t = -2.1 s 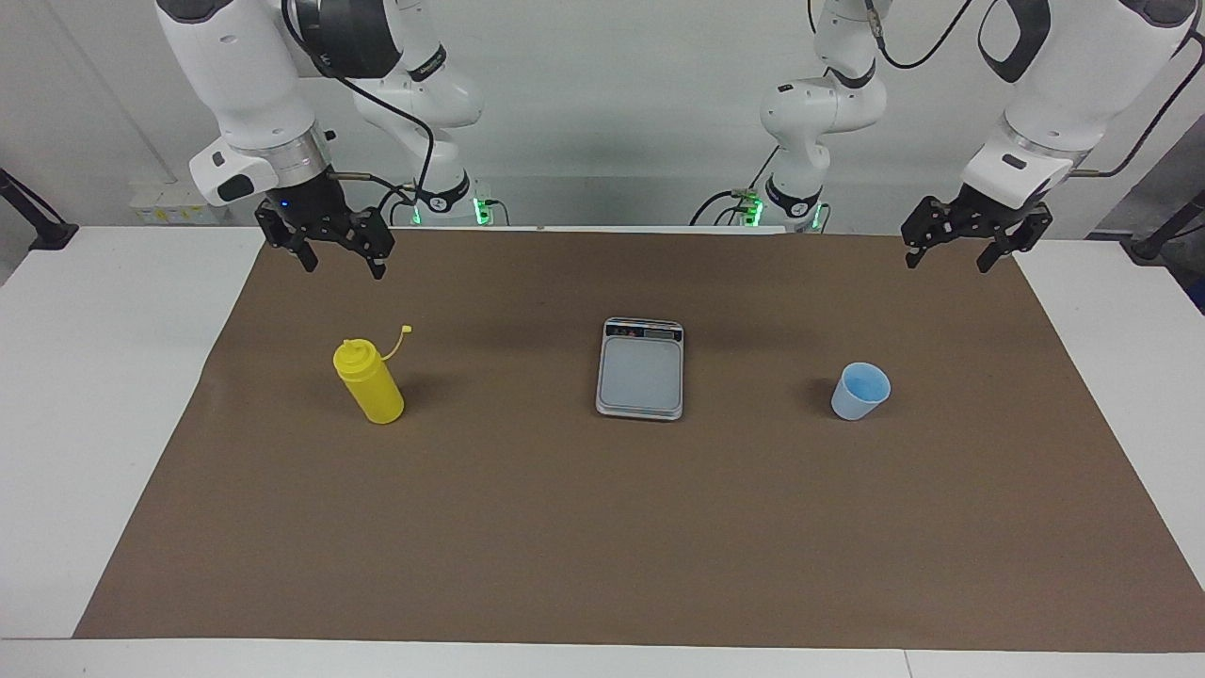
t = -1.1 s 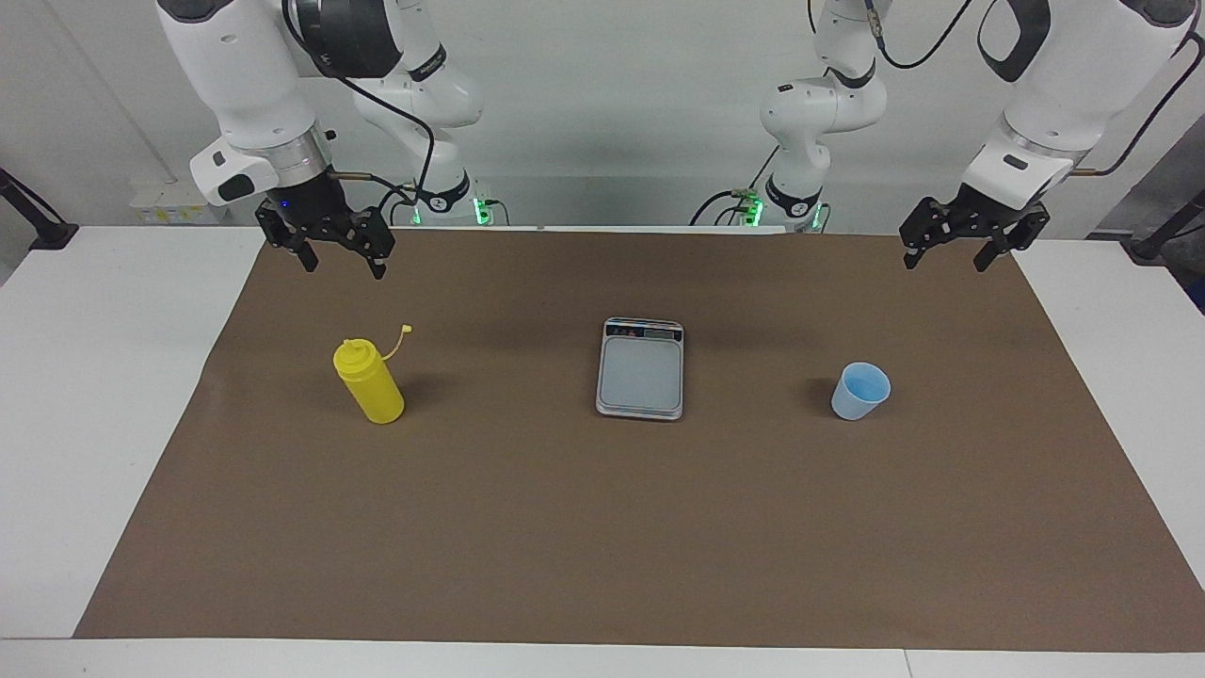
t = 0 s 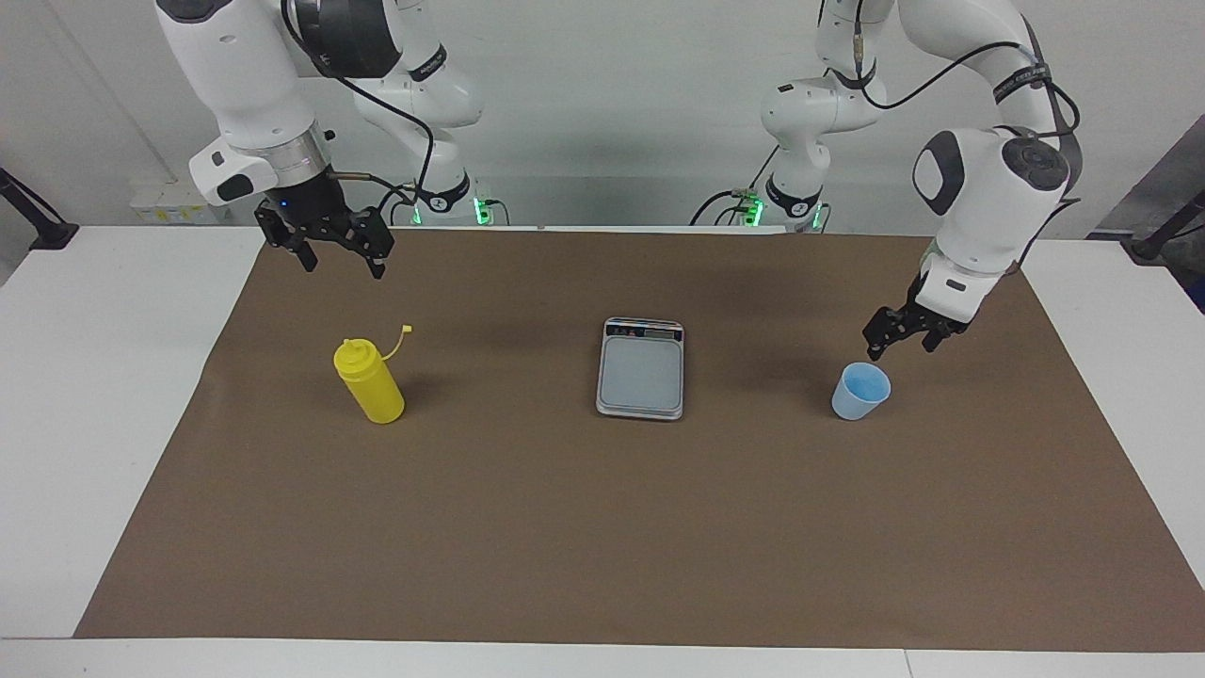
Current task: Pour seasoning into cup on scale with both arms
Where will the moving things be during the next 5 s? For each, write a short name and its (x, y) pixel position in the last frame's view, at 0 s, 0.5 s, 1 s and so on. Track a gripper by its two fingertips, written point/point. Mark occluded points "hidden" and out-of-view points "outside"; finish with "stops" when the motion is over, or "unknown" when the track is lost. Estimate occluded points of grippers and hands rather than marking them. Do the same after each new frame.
blue plastic cup: (860, 390) (860, 390) (860, 390) (865, 393) (823, 374) (736, 356) (642, 354) stops
robot's left gripper: (878, 356)/(929, 347) (873, 385)/(915, 371) (864, 399)/(893, 388) (879, 400)/(880, 399) (852, 378)/(854, 378) (737, 355)/(739, 355) (660, 359)/(662, 359) (658, 366)/(659, 366) (651, 371)/(671, 370) (686, 364)/(741, 358) (792, 343)/(853, 340)
robot's right gripper: (314, 267)/(377, 274) (314, 267)/(377, 274) (314, 267)/(377, 274) (314, 267)/(377, 274) (315, 266)/(377, 273) (314, 267)/(377, 274) (313, 266)/(372, 279) (307, 279)/(359, 300) (288, 305)/(324, 337) (296, 344)/(313, 386) (303, 369)/(314, 413)

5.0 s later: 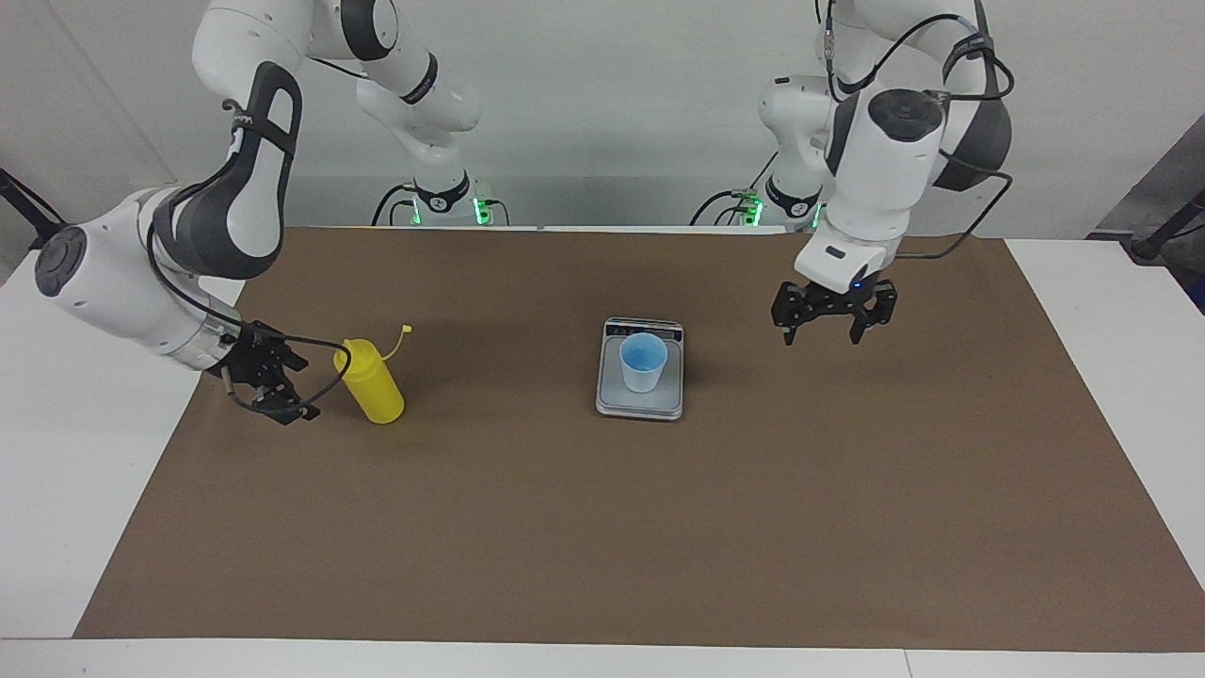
yellow squeeze bottle: (369, 380) (369, 380) (371, 379) (392, 371) (446, 389) (513, 406) (533, 413) (550, 419) (576, 421) (601, 422) (616, 411)
robot's left gripper: (792, 343)/(853, 340) (888, 302)/(954, 304) (909, 278)/(978, 280) (916, 261)/(982, 264) (922, 258)/(990, 261) (919, 258)/(987, 262) stops
robot's right gripper: (303, 369)/(314, 413) (334, 382)/(343, 427) (370, 365)/(379, 408) (395, 368)/(402, 397) (444, 392)/(441, 422) (509, 402)/(509, 430) (522, 412)/(529, 436) (535, 423)/(552, 440) (578, 423)/(604, 432) (588, 427)/(619, 429) (605, 421)/(637, 419)

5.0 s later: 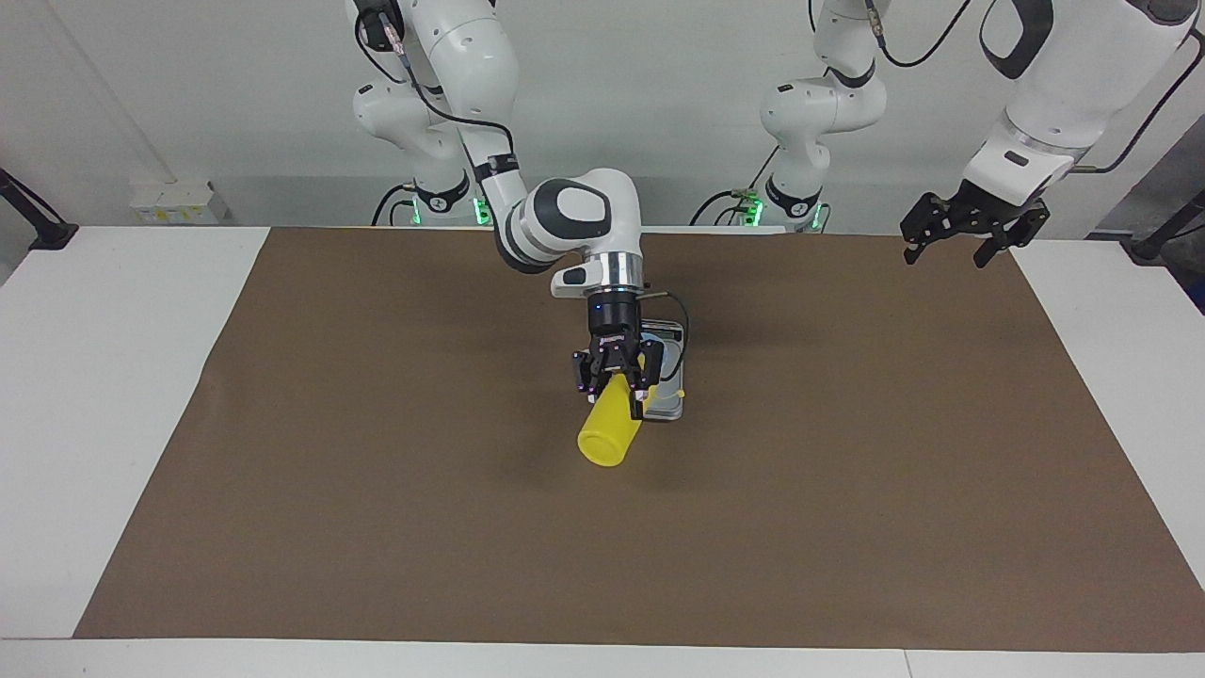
yellow squeeze bottle: (616, 411) (616, 411) (616, 405) (607, 398) (599, 392) (595, 367) (548, 354) (477, 356) (422, 368) (397, 386) (383, 394)
robot's right gripper: (605, 421)/(637, 419) (604, 421)/(636, 418) (602, 414)/(632, 412) (582, 413)/(605, 412) (589, 404)/(598, 408) (591, 376)/(588, 388) (538, 359)/(536, 379) (467, 354)/(465, 382) (426, 368)/(420, 397) (406, 385)/(402, 414) (382, 375)/(375, 421)

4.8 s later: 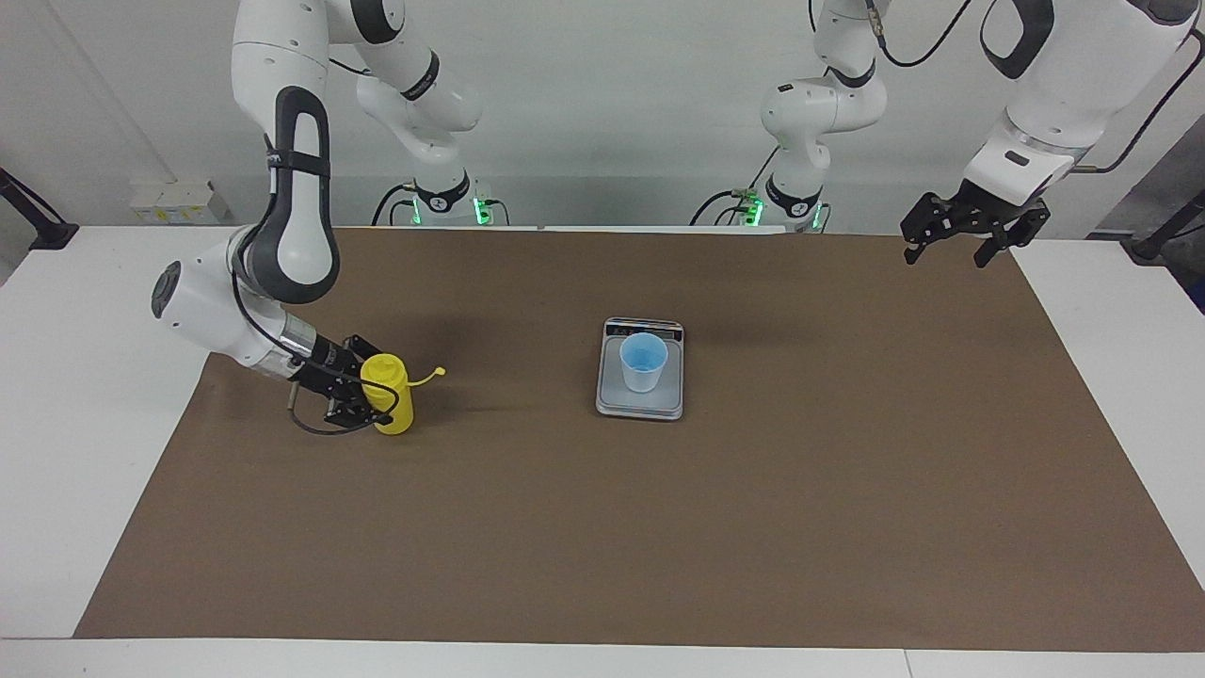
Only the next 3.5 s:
robot's right gripper: (396, 385)/(390, 420) (350, 369)/(349, 413) (315, 349)/(341, 379) (323, 330)/(373, 344) (341, 314)/(399, 324) (336, 294)/(397, 299) (328, 283)/(391, 289) (330, 284)/(393, 290)

